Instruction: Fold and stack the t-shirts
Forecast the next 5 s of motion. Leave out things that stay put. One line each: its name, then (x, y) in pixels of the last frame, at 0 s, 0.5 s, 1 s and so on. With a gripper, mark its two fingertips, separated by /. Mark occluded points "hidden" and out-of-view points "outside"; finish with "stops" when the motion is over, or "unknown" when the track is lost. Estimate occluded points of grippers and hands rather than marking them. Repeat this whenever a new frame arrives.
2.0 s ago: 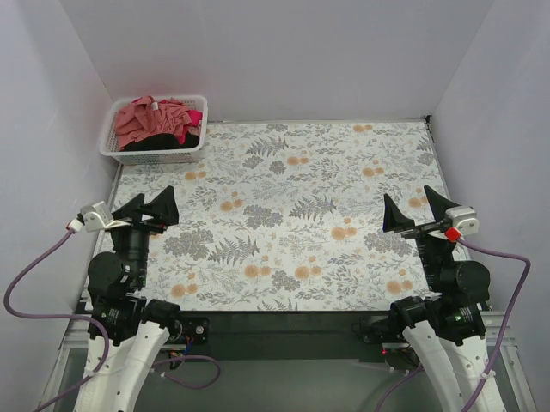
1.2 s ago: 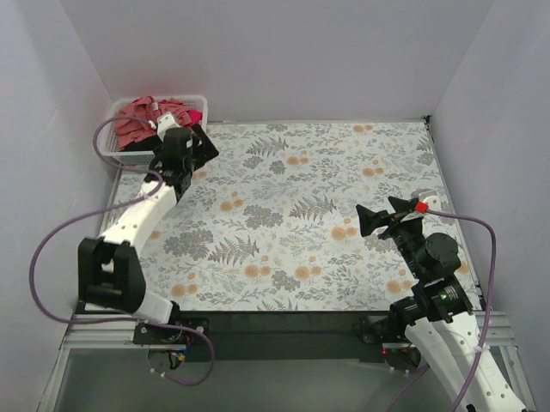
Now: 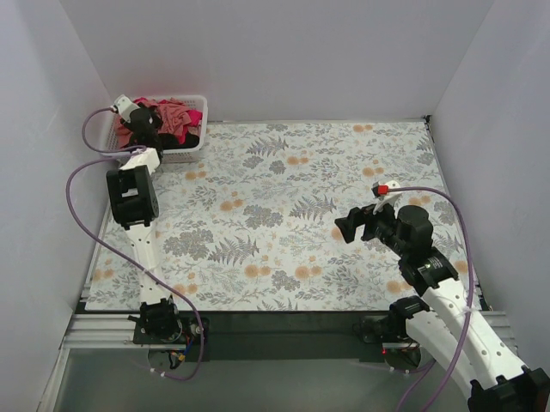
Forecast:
salmon red t-shirt: (152, 120) (154, 104) (176, 103) (210, 126) (255, 172) (289, 208) (285, 209) (289, 207) (299, 202) (309, 198) (315, 196)
robot's left gripper: (146, 118)/(148, 109) (137, 67)/(137, 67) (155, 16)/(155, 16) (165, 49)/(165, 48) (337, 176)/(352, 167) (259, 179)/(274, 158) (213, 224)/(229, 202) (207, 225)/(223, 205) (206, 226)/(223, 205) (207, 227)/(223, 207) (204, 232)/(220, 213)
robot's right gripper: (336, 218)/(361, 207) (330, 228)/(353, 215) (335, 224)/(359, 209) (340, 221)/(365, 205) (347, 219)/(375, 209) (341, 219)/(366, 214) (295, 209)/(309, 199) (288, 205)/(295, 197) (300, 183)/(300, 183) (377, 123)/(390, 121) (300, 179)/(317, 171)

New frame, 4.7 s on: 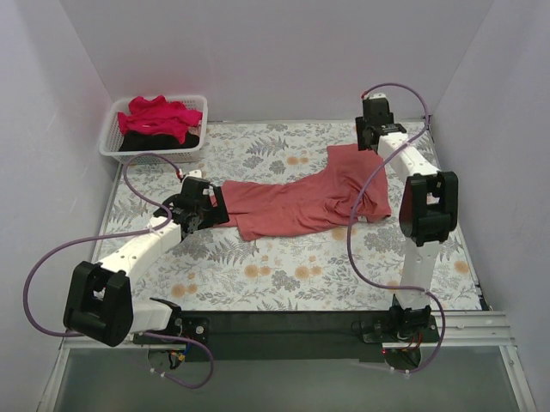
salmon red t-shirt: (315, 197) (315, 195) (315, 195) (316, 194) (319, 196) (319, 202) (316, 210) (314, 216) (311, 209) (304, 196) (302, 192)
robot's left gripper: (207, 228)/(223, 208) (197, 230)/(212, 211) (192, 229)/(205, 210) (191, 229)/(205, 210) (194, 229)/(207, 210) (207, 228)/(217, 208) (224, 235)/(236, 214) (230, 230)/(242, 212) (231, 214)/(231, 214) (214, 191)/(214, 191) (215, 196)/(215, 196)
robot's right gripper: (367, 143)/(387, 141) (253, 221)/(265, 208) (234, 229)/(243, 218) (248, 224)/(248, 224) (297, 242)/(297, 242) (345, 267)/(347, 266) (332, 216)/(354, 215) (340, 193)/(358, 197) (338, 197)/(355, 201) (350, 173)/(366, 179) (296, 185)/(313, 183)

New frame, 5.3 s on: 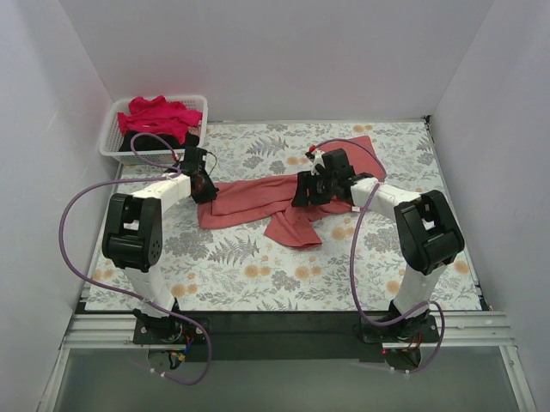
salmon red t-shirt: (302, 192) (301, 191) (307, 196) (313, 201) (315, 204) (315, 204) (315, 204) (297, 201) (295, 212) (288, 215) (287, 214)
robot's left gripper: (215, 196)/(215, 196) (211, 196)/(211, 196) (210, 181)/(210, 181) (198, 156)/(202, 145) (216, 220)/(231, 201) (233, 211)/(239, 200) (238, 204)/(238, 204) (218, 150)/(218, 150) (204, 231)/(204, 231) (207, 241)/(207, 241) (207, 241)/(207, 241)
robot's right gripper: (292, 204)/(305, 201) (347, 202)/(347, 202) (387, 215)/(387, 215) (395, 197)/(395, 197) (379, 203)/(379, 203) (372, 209)/(372, 209) (373, 210)/(373, 210) (366, 250)/(366, 250) (360, 236)/(368, 239) (300, 194)/(307, 193) (288, 194)/(296, 192)

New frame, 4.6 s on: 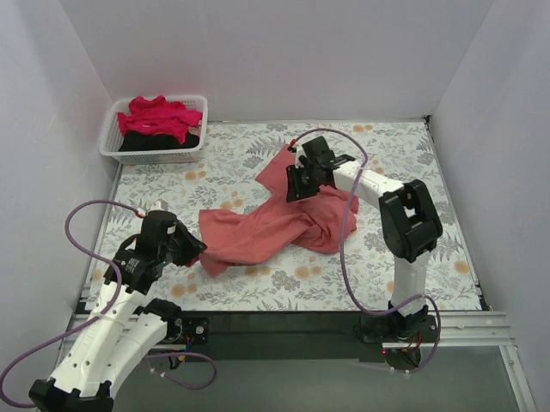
salmon red t-shirt: (286, 215) (288, 213) (292, 210) (296, 207) (300, 204) (300, 204) (300, 204) (298, 203) (287, 174) (272, 116) (280, 153)
robot's left gripper: (206, 241)/(206, 241) (208, 238)/(208, 238) (224, 207)/(224, 207) (220, 250)/(220, 249) (212, 248)/(220, 227) (205, 245)/(214, 226) (210, 239)/(217, 229) (215, 234)/(215, 234) (195, 141)/(195, 141) (168, 88)/(168, 88) (199, 225)/(199, 219)
robot's right gripper: (287, 199)/(295, 197) (296, 187)/(304, 186) (347, 169)/(358, 173) (333, 171)/(349, 171) (334, 166)/(352, 164) (332, 161)/(352, 158) (332, 161)/(351, 158) (340, 160)/(341, 160) (350, 108)/(350, 108) (396, 57)/(396, 57) (363, 222)/(377, 225)

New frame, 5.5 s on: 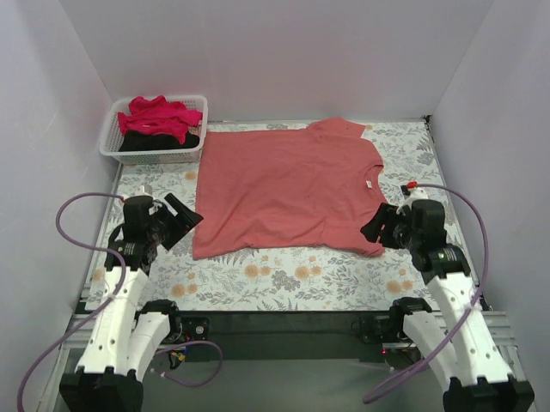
robot's left gripper: (194, 231)/(197, 210) (212, 235)/(220, 219) (206, 237)/(214, 221) (205, 237)/(213, 221) (205, 237)/(213, 221) (220, 231)/(230, 217) (303, 234)/(323, 225) (332, 253)/(355, 251) (342, 256)/(354, 257) (334, 277)/(343, 281) (327, 301)/(341, 315)
robot's right gripper: (361, 227)/(379, 231) (323, 234)/(339, 231) (321, 225)/(334, 219) (328, 222)/(328, 222) (329, 241)/(330, 241) (326, 278)/(336, 276) (354, 227)/(383, 229) (377, 215)/(407, 222) (380, 216)/(410, 223) (382, 217)/(412, 225) (376, 217)/(405, 224)

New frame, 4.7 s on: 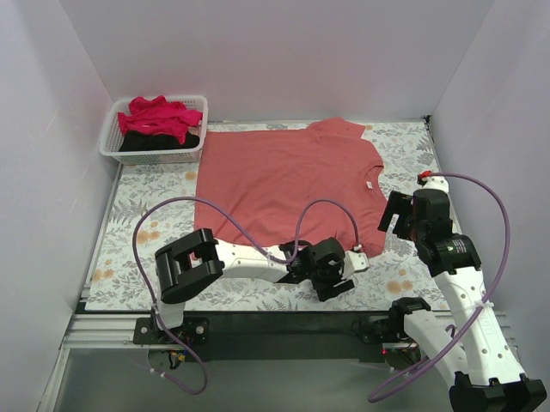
salmon red t-shirt: (289, 191) (290, 200) (290, 201) (290, 201) (290, 201) (290, 201) (290, 202) (292, 203) stops
robot's left gripper: (327, 288)/(341, 298) (326, 298)/(343, 313) (313, 290)/(333, 297) (270, 233)/(285, 222) (241, 226)/(257, 214) (230, 232)/(246, 220) (229, 232)/(245, 220) (228, 232)/(244, 221) (220, 231)/(235, 218) (198, 239)/(204, 228) (205, 251)/(205, 245)
robot's right gripper: (383, 216)/(414, 224) (358, 225)/(382, 229) (337, 247)/(351, 246) (328, 246)/(342, 242) (324, 247)/(335, 243) (331, 248)/(332, 248) (348, 270)/(348, 270) (363, 298)/(365, 297) (349, 276)/(371, 272) (361, 231)/(380, 239) (375, 232)/(392, 246)

